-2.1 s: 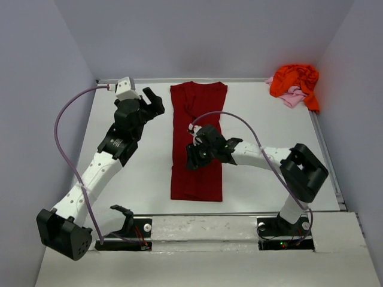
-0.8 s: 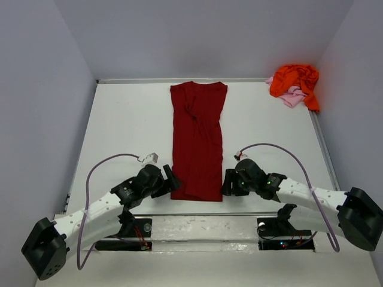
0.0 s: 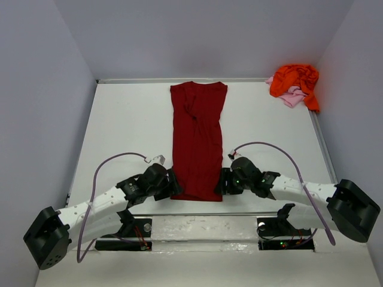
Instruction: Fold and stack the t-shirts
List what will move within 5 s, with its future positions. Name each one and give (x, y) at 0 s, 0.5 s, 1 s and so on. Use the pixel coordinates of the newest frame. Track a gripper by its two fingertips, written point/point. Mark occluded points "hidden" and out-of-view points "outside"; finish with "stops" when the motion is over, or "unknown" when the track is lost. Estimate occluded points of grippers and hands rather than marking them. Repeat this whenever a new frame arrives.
dark red t-shirt: (197, 141) (197, 141) (197, 140) (197, 134) (197, 124) (197, 120) (197, 118) stops
left gripper: (171, 170)/(168, 181) (171, 180)/(169, 185) (171, 181)/(170, 183) (173, 166)/(172, 168) (175, 146)/(174, 147) (177, 132)/(176, 133) (181, 120)/(180, 121) (181, 113)/(179, 114) (181, 108)/(168, 109) (174, 80)/(150, 85) (162, 75)/(132, 82)
right gripper: (223, 169)/(216, 193) (222, 172)/(214, 191) (218, 187)/(216, 190) (219, 175)/(218, 178) (215, 155)/(215, 157) (213, 137)/(212, 139) (211, 125)/(211, 127) (211, 119)/(212, 121) (210, 111)/(211, 120) (207, 98)/(208, 116) (196, 99)/(197, 120)

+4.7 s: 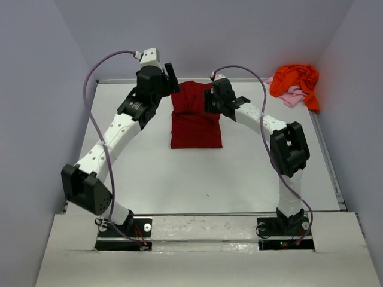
dark red t-shirt: (197, 115) (197, 115) (197, 115) (197, 115) (197, 115) (197, 115) (197, 114) (198, 113) (199, 110) (201, 107) (203, 104)
left gripper: (168, 63)/(141, 71) (157, 82)/(126, 90) stops
right gripper: (206, 91)/(206, 112) (190, 103)/(190, 124) (189, 102)/(188, 123) (187, 98)/(187, 118) (189, 97)/(190, 118) (190, 98)/(191, 119) (191, 105)/(192, 125) (190, 105)/(193, 125) (190, 100)/(194, 120) (194, 94)/(197, 114) (199, 86)/(201, 106)

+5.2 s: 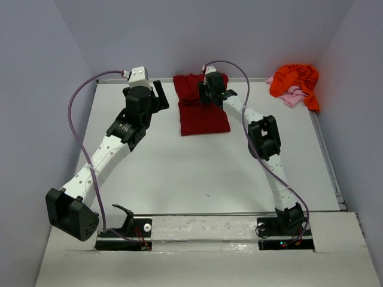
right gripper: (199, 83)/(202, 103) (202, 81)/(205, 100) (202, 86)/(203, 105) (200, 87)/(200, 107) (199, 87)/(200, 108) (202, 86)/(205, 106) (196, 110)/(205, 129) (190, 121)/(202, 139) (189, 124)/(202, 141) (190, 124)/(204, 138) (190, 125)/(203, 136)

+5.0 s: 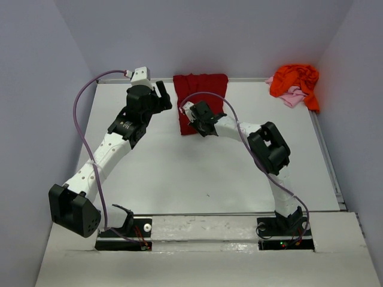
dark red t-shirt: (202, 103) (198, 126) (197, 129) (197, 129) (197, 129) (197, 129) (197, 129) (197, 129) (197, 129) (200, 136) (205, 138)
left gripper: (159, 81)/(128, 90) (159, 81)/(128, 90) (170, 95)/(142, 104) (167, 132)/(149, 140) (169, 141)/(154, 149) (170, 141)/(157, 149) (171, 140)/(159, 148) (172, 139)/(160, 148) (170, 145)/(166, 149) (171, 156)/(170, 158) (169, 149)/(167, 150)
right gripper: (190, 125)/(203, 136) (182, 150)/(196, 163) (186, 149)/(198, 170) (209, 158)/(213, 179) (212, 157)/(213, 176) (211, 152)/(211, 170) (210, 149)/(210, 168) (208, 146)/(209, 166) (211, 157)/(212, 166) (219, 166)/(219, 170) (226, 163)/(227, 166)

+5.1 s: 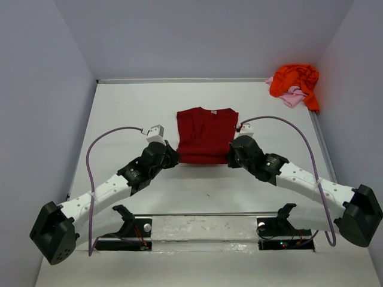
dark red t-shirt: (206, 136) (205, 132) (209, 116) (211, 115) (211, 127) (213, 140) (215, 129) (217, 126) stops
left gripper: (167, 141)/(165, 142) (181, 121)/(180, 123) (186, 102)/(184, 103) (184, 107)/(182, 108) (180, 136)/(178, 137) (175, 142)/(173, 143) (194, 104)/(185, 107) (186, 77)/(155, 86) (174, 62)/(139, 72) (163, 79)/(132, 88) (160, 77)/(133, 87)
right gripper: (227, 158)/(228, 161) (218, 148)/(219, 151) (218, 129)/(218, 132) (219, 132)/(220, 135) (223, 155)/(224, 158) (232, 166)/(233, 169) (229, 142)/(231, 148) (219, 111)/(223, 128) (208, 98)/(211, 119) (190, 125)/(203, 143) (195, 138)/(210, 152)

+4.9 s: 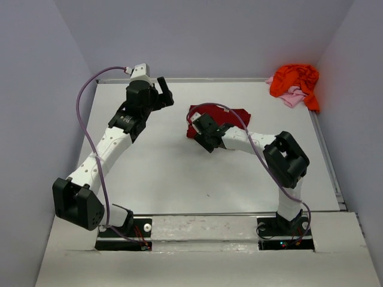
dark red t-shirt: (217, 126) (217, 126) (217, 127) (214, 130) (214, 131) (214, 132) (215, 134) (206, 120) (183, 101) (152, 96) (133, 96)
left gripper: (160, 77)/(133, 87) (161, 79)/(137, 89) (167, 95)/(153, 102) (172, 112)/(165, 119) (174, 112)/(168, 118) (176, 111)/(172, 116) (178, 112)/(175, 115) (173, 98)/(171, 99) (156, 82)/(155, 84) (124, 81)/(123, 82) (103, 83)/(101, 84)
right gripper: (195, 138)/(211, 152) (195, 138)/(209, 150) (199, 139)/(211, 149) (199, 138)/(210, 149) (200, 138)/(211, 149) (200, 138)/(212, 150) (201, 139)/(213, 152) (202, 148)/(213, 166) (201, 162)/(211, 185) (200, 167)/(208, 189) (199, 168)/(206, 191)

